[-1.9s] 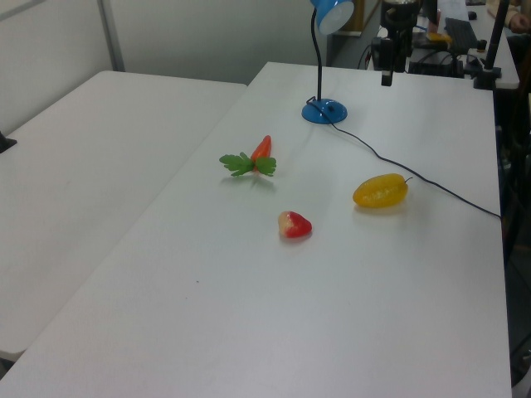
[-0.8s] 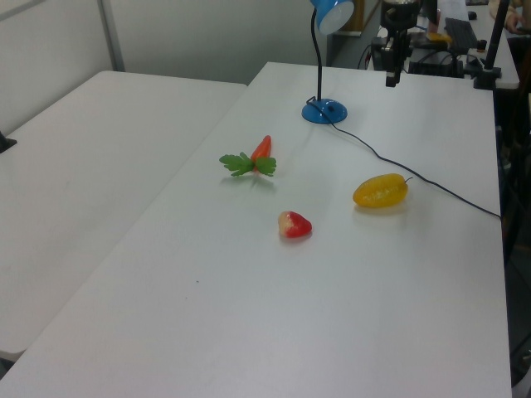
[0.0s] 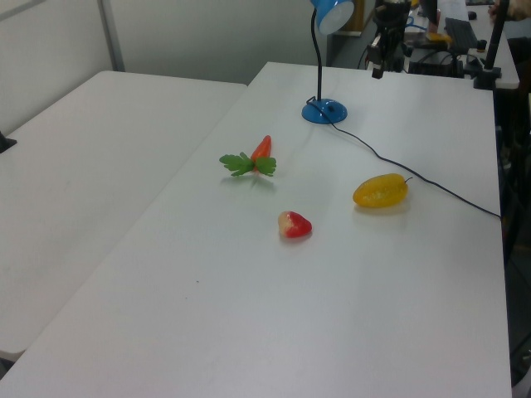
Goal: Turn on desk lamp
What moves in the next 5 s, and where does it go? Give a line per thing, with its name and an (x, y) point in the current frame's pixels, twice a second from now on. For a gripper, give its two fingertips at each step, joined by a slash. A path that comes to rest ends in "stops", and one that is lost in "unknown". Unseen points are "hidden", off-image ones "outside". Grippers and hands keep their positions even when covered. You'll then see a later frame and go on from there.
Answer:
gripper: (379, 78)/(378, 78) (363, 74)/(363, 74) (352, 78)/(352, 78) (335, 88)/(335, 88) (329, 96)/(329, 96) (333, 95)/(333, 95) (334, 100)/(333, 100) (332, 107)/(332, 107) (331, 107)/(331, 107) stops

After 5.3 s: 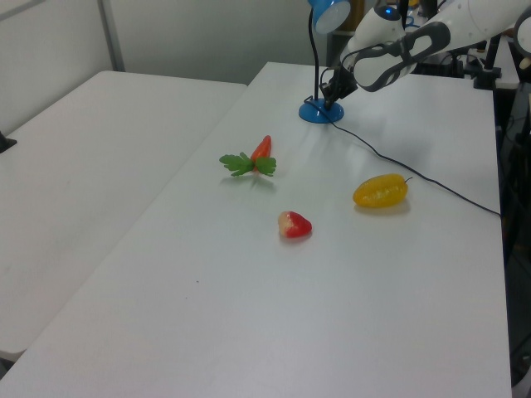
gripper: (327, 106)/(326, 106) (326, 106)/(326, 106) (325, 106)/(325, 106) (324, 104)/(324, 104) (324, 104)/(323, 104) (324, 104)/(323, 104) (324, 104)/(323, 104) (326, 87)/(326, 87) (334, 96)/(334, 96) (368, 95)/(358, 102) (393, 85)/(381, 98)

